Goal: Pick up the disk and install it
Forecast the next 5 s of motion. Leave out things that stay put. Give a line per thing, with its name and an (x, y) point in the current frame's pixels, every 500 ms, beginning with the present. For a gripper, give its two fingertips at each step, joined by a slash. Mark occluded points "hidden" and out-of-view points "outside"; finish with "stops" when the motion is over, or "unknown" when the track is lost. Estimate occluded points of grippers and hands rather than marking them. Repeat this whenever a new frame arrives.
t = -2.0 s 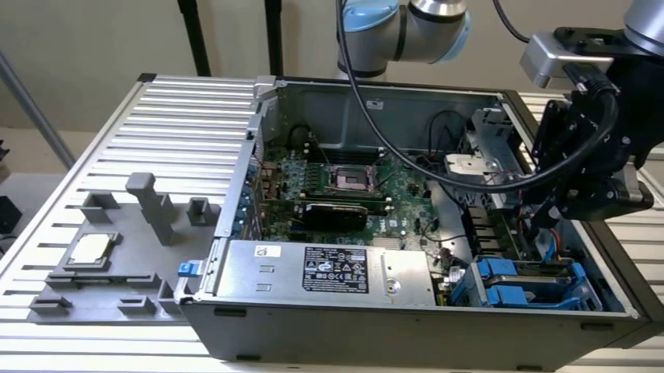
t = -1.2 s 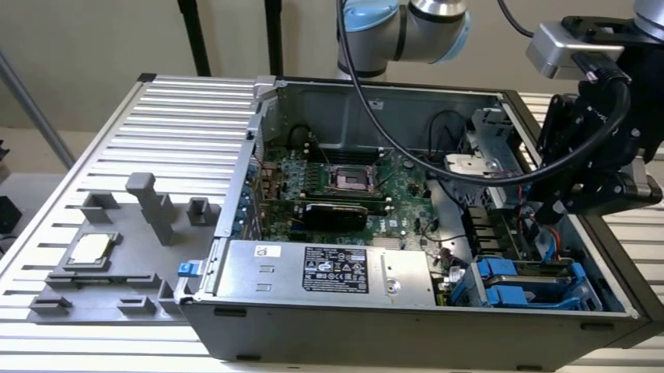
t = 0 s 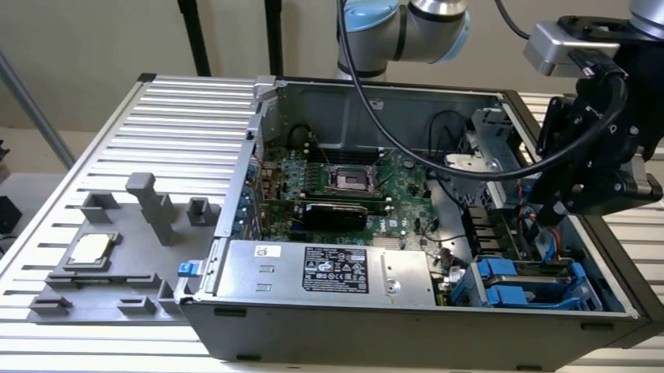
gripper: (537, 201)/(546, 220) (537, 204)/(544, 218) (538, 208)/(544, 220) (541, 215)/(543, 220) (544, 221)/(547, 226) (548, 228)/(551, 234) (548, 231)/(552, 238) (546, 230)/(553, 242) (546, 231)/(552, 242) (548, 236)/(551, 241) (551, 250)/(554, 256)

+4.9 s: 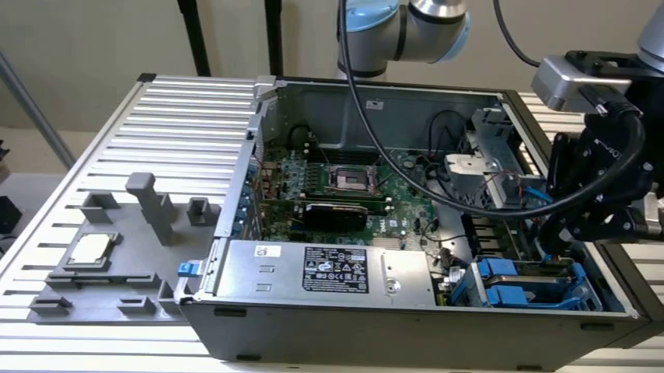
gripper: (551, 247)/(554, 252) (551, 261)/(554, 267) (546, 262)/(549, 268) (547, 263)/(550, 270) (541, 265)/(544, 271) (537, 262)/(540, 268) (535, 259)/(538, 264) stops

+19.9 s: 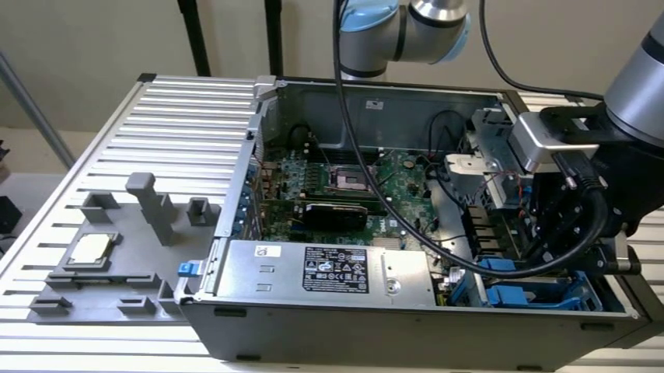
gripper: (535, 258)/(538, 263) (535, 256)/(538, 262) (533, 257)/(536, 263) (532, 258)/(535, 264) (532, 257)/(535, 263) (531, 257)/(534, 262) (531, 256)/(534, 262) (529, 259)/(532, 264) (528, 260)/(531, 266) (533, 250)/(539, 263) (525, 245)/(532, 258)

